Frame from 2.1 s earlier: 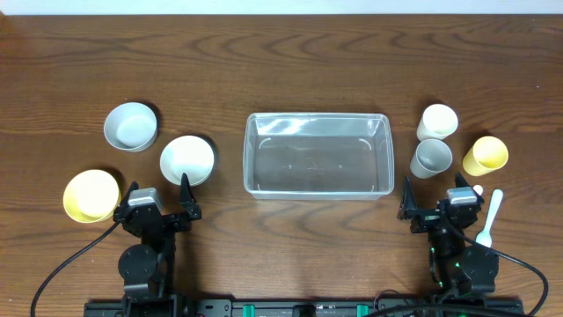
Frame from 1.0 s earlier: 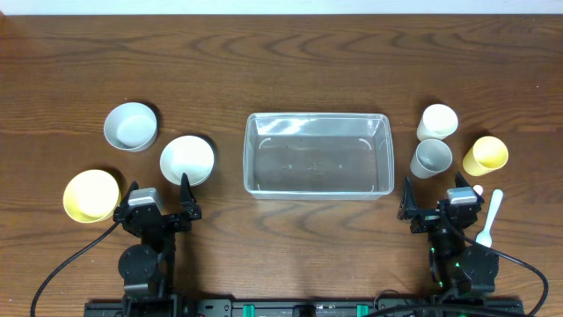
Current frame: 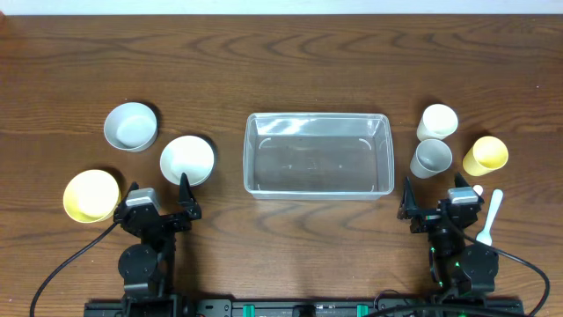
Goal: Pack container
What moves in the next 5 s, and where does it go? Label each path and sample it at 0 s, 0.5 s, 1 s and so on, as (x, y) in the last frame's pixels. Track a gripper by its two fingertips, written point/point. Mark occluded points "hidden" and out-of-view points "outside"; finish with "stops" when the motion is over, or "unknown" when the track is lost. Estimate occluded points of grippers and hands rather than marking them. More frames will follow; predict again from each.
grey cup: (431, 158) (431, 158) (431, 158) (431, 158) (430, 159) (429, 159) (428, 157) (428, 153) (426, 153) (413, 149) (391, 142)
robot's left gripper: (139, 185)/(183, 176) (126, 188)/(173, 172) (122, 192)/(172, 174) stops
robot's right gripper: (406, 177)/(454, 174) (421, 170)/(472, 173) (426, 155)/(476, 164) (423, 156)/(464, 176) (425, 157)/(457, 173) (435, 157)/(451, 165) (438, 156)/(447, 160) (441, 160)/(444, 161) (442, 161)/(442, 161) (430, 147)/(430, 147) (406, 135)/(406, 135)

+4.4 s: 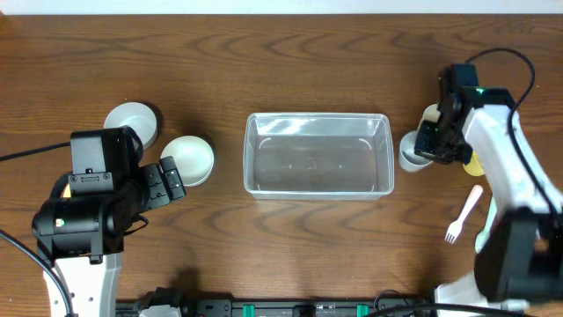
grey cup: (417, 151) (395, 144) (373, 137) (371, 139) (370, 142) stops
robot's right gripper: (432, 154)/(432, 154) (413, 136)/(413, 136) (388, 138)/(388, 138) (378, 142)/(384, 142) (374, 140)/(385, 140) (380, 97)/(414, 99) (423, 99)/(460, 107) (409, 120)/(441, 126) (419, 122)/(430, 124) (423, 123)/(426, 123) (425, 123)/(425, 123)

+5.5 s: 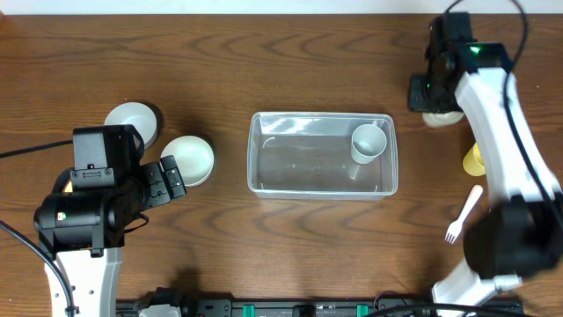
white cup: (443, 108) hidden hidden hidden (344, 133) (342, 134) (341, 138) stops
robot's right gripper: (425, 99)/(425, 99) (343, 110)/(343, 110) (320, 133)/(320, 133) (322, 139)/(322, 139) (329, 135)/(329, 135) (325, 136)/(326, 136) (324, 142)/(324, 142) (319, 144)/(328, 140) (320, 139)/(331, 134) (389, 82)/(425, 87) (487, 109)/(528, 142)

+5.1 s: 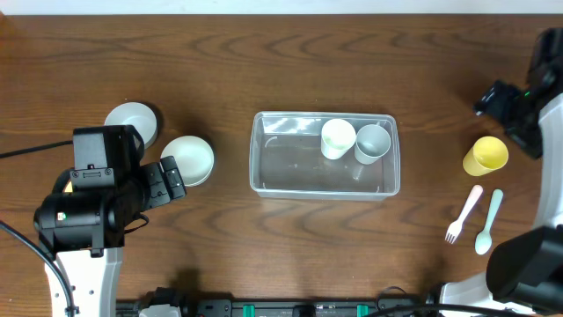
yellow cup: (486, 156) (486, 156) (486, 156) (485, 157) (484, 160) (483, 160) (478, 156) (466, 151) hidden hidden (377, 173)
robot's right gripper: (480, 116)/(520, 148) (460, 134)/(494, 159) (459, 135)/(491, 154) (455, 146)/(481, 160) (460, 149)/(476, 157) (466, 153)/(469, 155) (471, 150)/(471, 150) (440, 144)/(440, 144) (369, 167)/(370, 167) (360, 174)/(360, 174) (359, 178)/(359, 178)

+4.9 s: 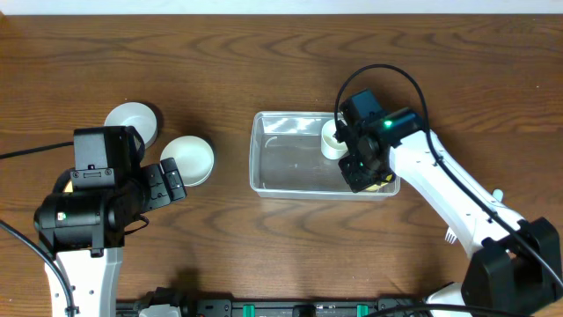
robot's left gripper: (125, 194)/(174, 177) (125, 194)/(174, 177) (125, 194)/(174, 177) (125, 194)/(174, 177) (125, 194)/(174, 177) (125, 196)/(175, 179) (120, 145)/(170, 130) (148, 156)/(189, 144) (156, 179)/(194, 167) (165, 173)/(189, 165) (170, 180)/(189, 174)
robot's right gripper: (359, 178)/(359, 177) (355, 180)/(361, 177) (354, 172)/(364, 167) (442, 115)/(480, 129) (468, 151)/(511, 182) (447, 174)/(485, 203) stops

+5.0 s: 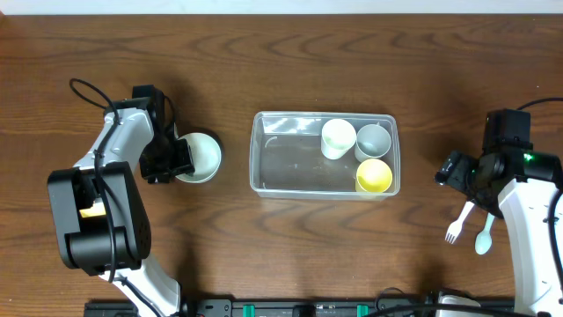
white bowl: (195, 158) (196, 158) (202, 166) (203, 166) (225, 159) (263, 148) (287, 145) (293, 154) stops
robot's left gripper: (170, 180)/(189, 174) (175, 177)/(185, 174) (179, 176)/(181, 175) (180, 176)/(181, 175) (172, 160)/(173, 160) (220, 132)/(221, 132) (263, 145)/(264, 145) (266, 146)/(273, 148) (265, 146)/(274, 148) (182, 103)/(225, 101) (132, 106)/(164, 95)

